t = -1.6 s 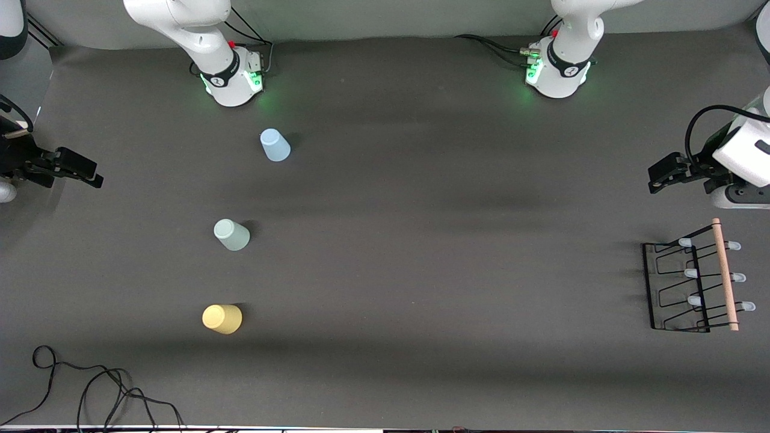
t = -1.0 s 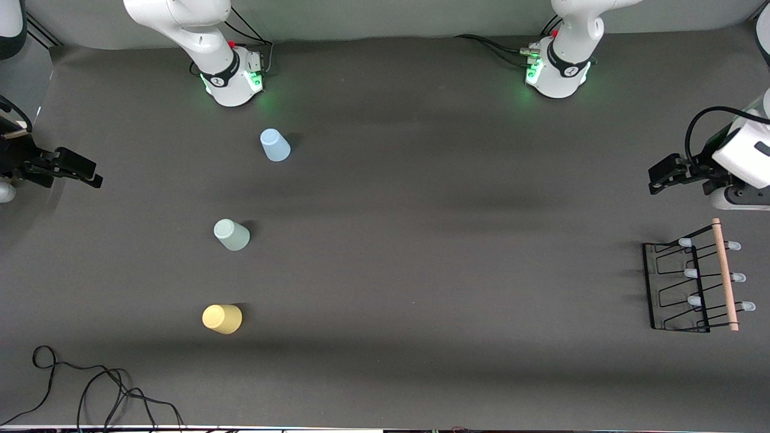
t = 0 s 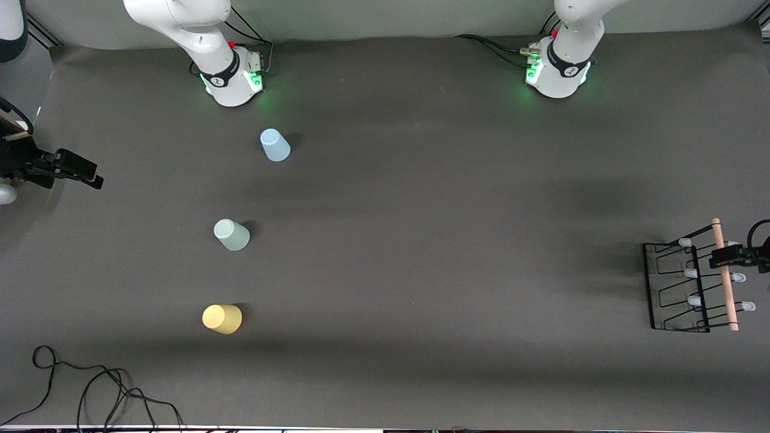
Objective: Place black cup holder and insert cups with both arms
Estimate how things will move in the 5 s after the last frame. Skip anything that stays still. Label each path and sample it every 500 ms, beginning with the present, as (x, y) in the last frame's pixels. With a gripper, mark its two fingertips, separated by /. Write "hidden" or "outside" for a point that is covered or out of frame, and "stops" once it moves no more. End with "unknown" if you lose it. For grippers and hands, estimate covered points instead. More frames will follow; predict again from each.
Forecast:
black wire cup holder with wooden handle: (697, 281) (697, 283) (698, 285) (697, 286) (619, 286) (547, 267) (475, 248) (423, 226) (411, 219) (398, 219) (392, 221)
robot's left gripper: (713, 263)/(759, 267) (701, 273)/(737, 277) (718, 274)/(725, 275) (715, 278)/(723, 280) (636, 280)/(643, 281) (549, 268)/(556, 268) (469, 234)/(475, 233) (421, 200)/(427, 199) (409, 195)/(415, 194) (392, 199)/(398, 198) (385, 202)/(393, 201)

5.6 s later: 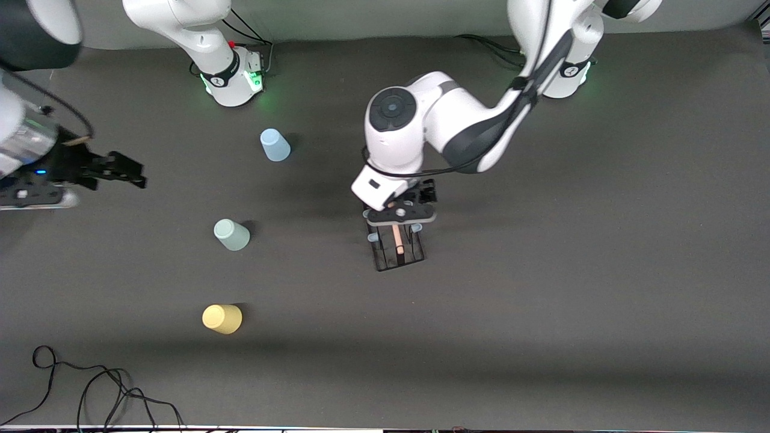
pale green cup: (232, 235) (232, 235) (232, 235) (232, 235) (230, 232) (211, 216) (197, 198) (299, 164) (350, 172) (359, 180) (362, 190)
robot's left gripper: (383, 210)/(421, 207) (495, 235)/(540, 228) (655, 254)/(704, 250) (684, 227)/(736, 224) (686, 198)/(739, 194) (681, 164)/(733, 164) (679, 165)/(730, 167) (680, 171)/(732, 173) (673, 183)/(725, 185) (664, 186)/(715, 189) (669, 188)/(720, 189)
robot's right gripper: (100, 186)/(145, 184) (136, 177)/(177, 174) (183, 214)/(217, 213) (204, 228)/(234, 227) (217, 231)/(240, 229) (200, 229)/(223, 228) (180, 188)/(206, 194) (296, 147)/(316, 162) (342, 156)/(358, 175) (352, 166)/(367, 184) (355, 178)/(368, 195)

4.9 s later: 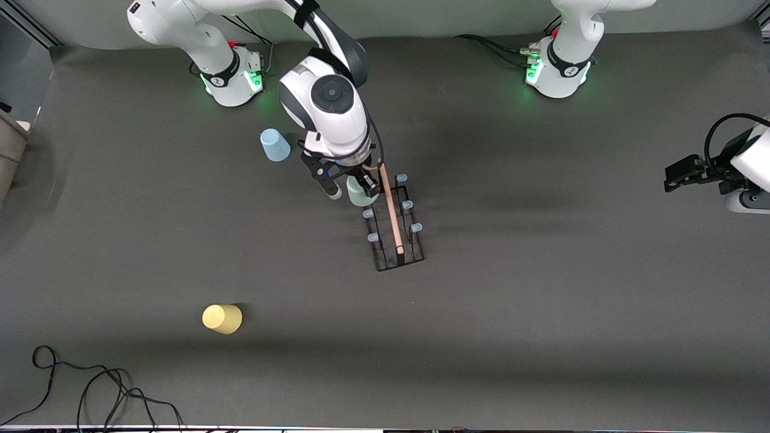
yellow cup: (221, 319) (221, 319) (221, 319) (221, 319) (221, 319) (221, 319) (220, 319) (218, 320) (188, 302) (221, 257) (302, 231)
robot's left gripper: (668, 187)/(719, 189) (670, 191)/(722, 192) (666, 195)/(717, 196) (661, 195)/(712, 196) (657, 196)/(707, 195) (650, 196)/(700, 195) stops
robot's right gripper: (355, 176)/(369, 193) (352, 176)/(370, 199) (313, 171)/(339, 199) (181, 226)/(222, 238) (129, 266)/(171, 268) (166, 311)/(204, 309) (192, 319)/(226, 317) (200, 320)/(226, 318) (170, 305)/(196, 303) (190, 247)/(217, 255) (292, 215)/(312, 234)

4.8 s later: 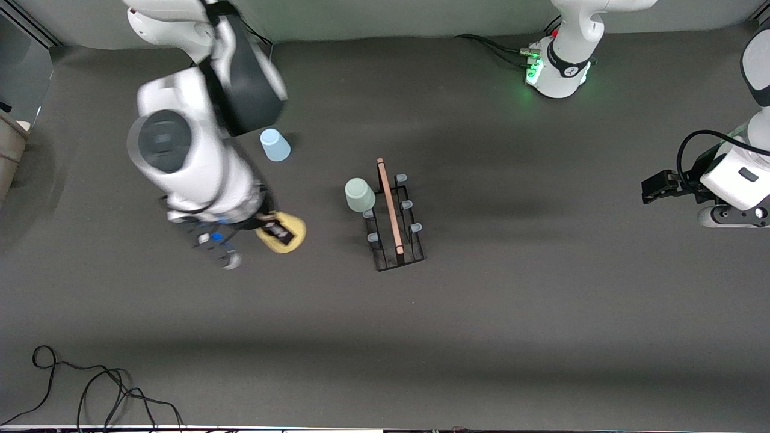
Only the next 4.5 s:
yellow cup: (280, 232) (347, 228) (371, 231) (373, 240) stops
robot's right gripper: (262, 221)/(284, 238) (336, 212)/(353, 233) (360, 216)/(377, 236) (361, 225)/(378, 244) (361, 235)/(377, 254) (356, 227)/(379, 255) (301, 187)/(334, 212) (163, 185)/(206, 196) (74, 176)/(118, 176) (52, 183)/(98, 182)

